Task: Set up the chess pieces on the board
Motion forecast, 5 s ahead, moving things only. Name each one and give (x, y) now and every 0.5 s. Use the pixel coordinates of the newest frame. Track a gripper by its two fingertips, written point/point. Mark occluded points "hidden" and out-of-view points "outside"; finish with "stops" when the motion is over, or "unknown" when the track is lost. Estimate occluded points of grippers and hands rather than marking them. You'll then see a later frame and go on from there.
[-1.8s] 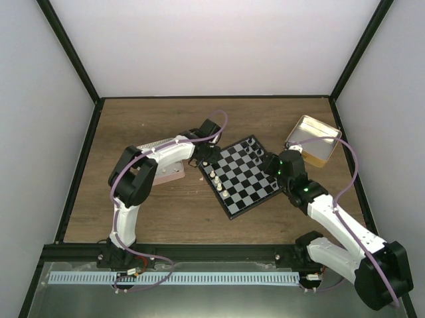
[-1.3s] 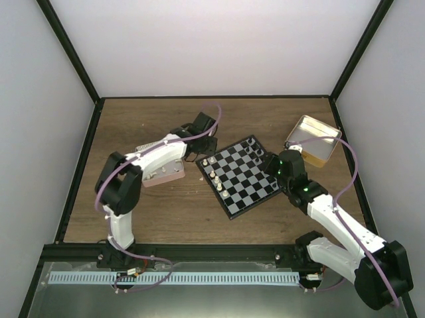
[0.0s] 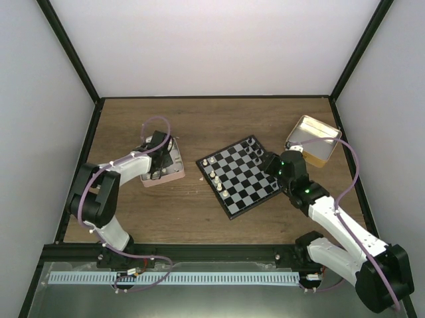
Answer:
left gripper: (167, 166)/(161, 167) (166, 164)/(162, 165) (175, 154)/(171, 155) (208, 153)/(204, 154) (218, 164)/(214, 163) (219, 166)/(214, 165) (215, 162)/(210, 160) (196, 157)/(190, 157) (173, 167)/(168, 167) (171, 169)/(167, 169) (170, 165)/(166, 166)

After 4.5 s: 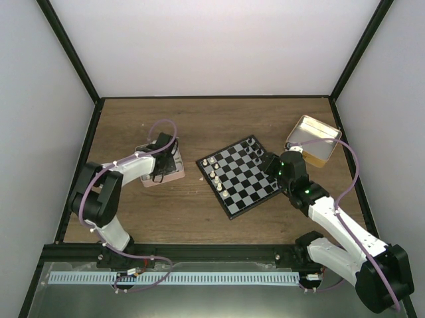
left gripper: (171, 170)/(167, 170) (170, 165)/(166, 166) (197, 156)/(193, 156) (221, 168)/(217, 167) (222, 172)/(218, 170) (222, 172)/(218, 170) (223, 169)/(218, 167) (193, 158)/(188, 158) (164, 159)/(159, 161) (158, 163)/(154, 166) (158, 164)/(154, 167)

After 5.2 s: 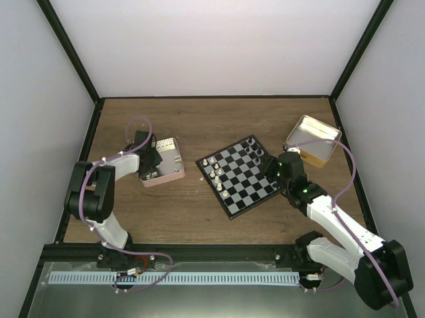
white chess piece: hidden hidden hidden (197, 146) (199, 146) (212, 152) hidden hidden hidden (230, 201) (230, 201)
left gripper: (157, 165)/(154, 167) (170, 158)/(168, 160) (185, 150)/(184, 153) (196, 144)/(197, 148) (196, 143)/(196, 150) (194, 138)/(190, 154) (192, 140)/(188, 154) (190, 141)/(187, 154) (188, 142)/(185, 154) (186, 149)/(182, 158) (181, 160)/(177, 166)
right gripper: (260, 170)/(264, 160) (240, 164)/(242, 156) (216, 157)/(218, 150) (197, 151)/(198, 146) (200, 149)/(200, 146) (213, 155)/(214, 152) (220, 172)/(220, 168) (226, 189)/(225, 185) (231, 203)/(230, 199) (233, 201)/(231, 196) (237, 196)/(235, 189)

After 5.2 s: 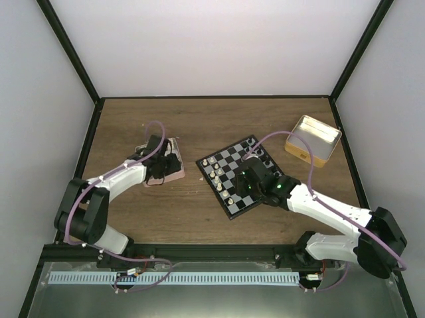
left gripper: (179, 166)/(175, 170) (177, 163)/(173, 167) (179, 161)/(175, 167) (180, 160)/(177, 167) (176, 160)/(173, 169) (174, 158)/(169, 164) (178, 159)/(174, 162) (178, 166)/(173, 168) (200, 163)/(196, 164) (222, 161)/(218, 160) (228, 170)/(224, 168)
right gripper: (238, 193)/(236, 185) (238, 193)/(236, 185) (238, 193)/(236, 185) (238, 193)/(236, 185) (238, 193)/(236, 185) (237, 193)/(235, 185) (236, 193)/(234, 185) (237, 193)/(235, 185) (245, 192)/(244, 184) (253, 191)/(254, 183) (254, 191)/(255, 183)

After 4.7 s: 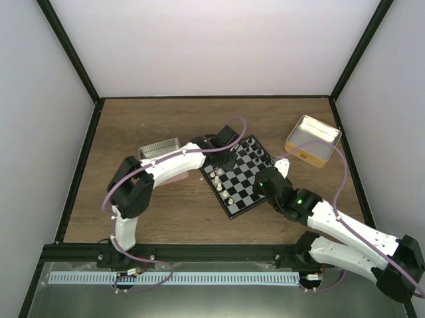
left gripper: (229, 168)/(225, 166) (228, 172)/(224, 170) (226, 176)/(222, 174) (227, 176)/(223, 174) (230, 174)/(224, 172) (199, 151)/(194, 152) (189, 155)/(184, 158) (180, 161)/(176, 165) (178, 165)/(174, 169) (179, 166)/(175, 169) (178, 163)/(175, 166)

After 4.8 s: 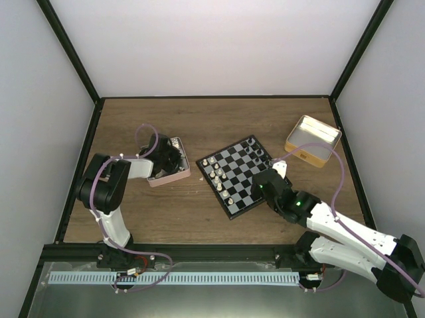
white pawn: hidden hidden (201, 153) hidden hidden hidden hidden hidden (239, 183) hidden hidden
left gripper: (180, 166)/(177, 169) (176, 159)/(173, 162) (193, 153)/(192, 157) (223, 166)/(221, 169) (242, 181)/(238, 183) (242, 184)/(238, 184) (242, 184)/(237, 184) (236, 178)/(230, 181) (200, 145)/(198, 162) (192, 148)/(190, 165) (192, 148)/(190, 165)
right gripper: (252, 193)/(252, 185) (252, 193)/(252, 185) (253, 191)/(254, 183) (262, 190)/(264, 181) (266, 189)/(270, 180) (267, 189)/(270, 180) (268, 189)/(271, 181) (263, 189)/(266, 181) (242, 189)/(243, 180) (233, 184)/(233, 177) (235, 185)/(235, 181)

